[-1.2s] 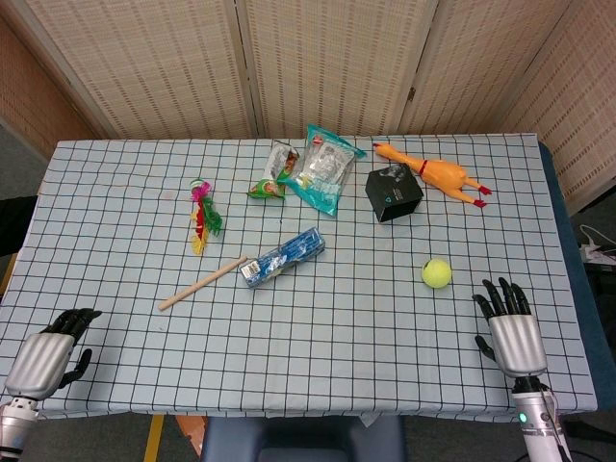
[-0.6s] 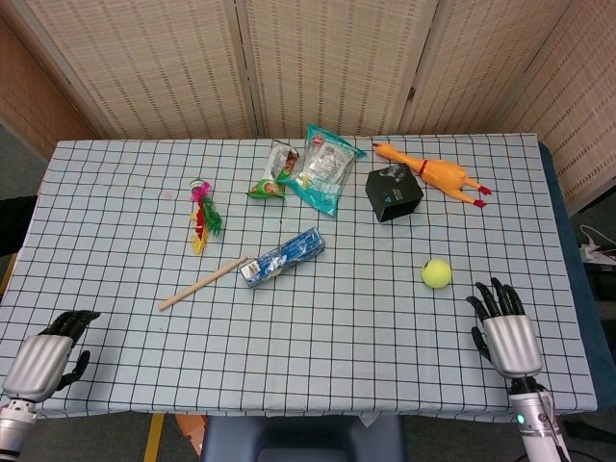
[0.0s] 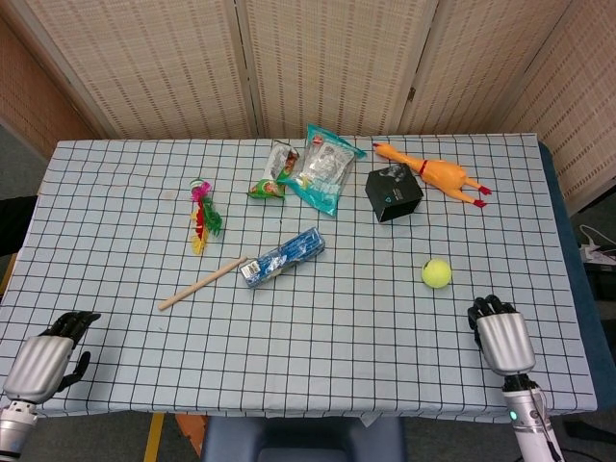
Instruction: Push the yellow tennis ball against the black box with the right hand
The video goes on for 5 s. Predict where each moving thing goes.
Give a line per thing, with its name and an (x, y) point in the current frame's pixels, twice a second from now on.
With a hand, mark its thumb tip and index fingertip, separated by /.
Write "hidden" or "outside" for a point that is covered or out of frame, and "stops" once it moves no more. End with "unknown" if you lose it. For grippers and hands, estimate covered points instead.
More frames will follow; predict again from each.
yellow tennis ball: (437, 273) (437, 273) (437, 273) (436, 270) (434, 263) (433, 251) (432, 244) (427, 241) (420, 237) (415, 233) (410, 232)
right robot hand: (476, 327)/(472, 323) (459, 316)/(458, 320) (451, 300)/(451, 305) (447, 293)/(447, 298) (443, 285)/(442, 290) (444, 273)/(443, 278) (446, 263)/(446, 267) (444, 256)/(444, 261) (438, 252)/(438, 257) (433, 246)/(433, 251) (426, 245)/(426, 249)

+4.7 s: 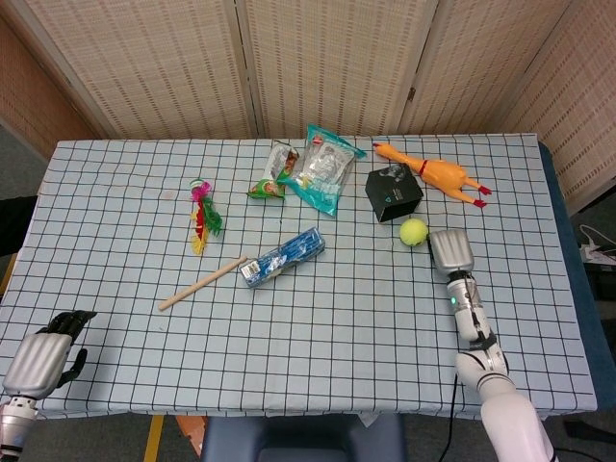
yellow tennis ball: (414, 232) (407, 232) (399, 232) (398, 232) (398, 228) (398, 223) (397, 223) (390, 216) (388, 201) stops
right robot hand: (431, 244)/(431, 248) (423, 246)/(423, 250) (414, 253)/(414, 257) (400, 257)/(399, 260) (397, 252)/(396, 256) (396, 244)/(396, 247) (401, 241)/(401, 244) (398, 253)/(393, 229) (397, 253)/(390, 211) (397, 253)/(391, 212) (417, 267)/(413, 237)

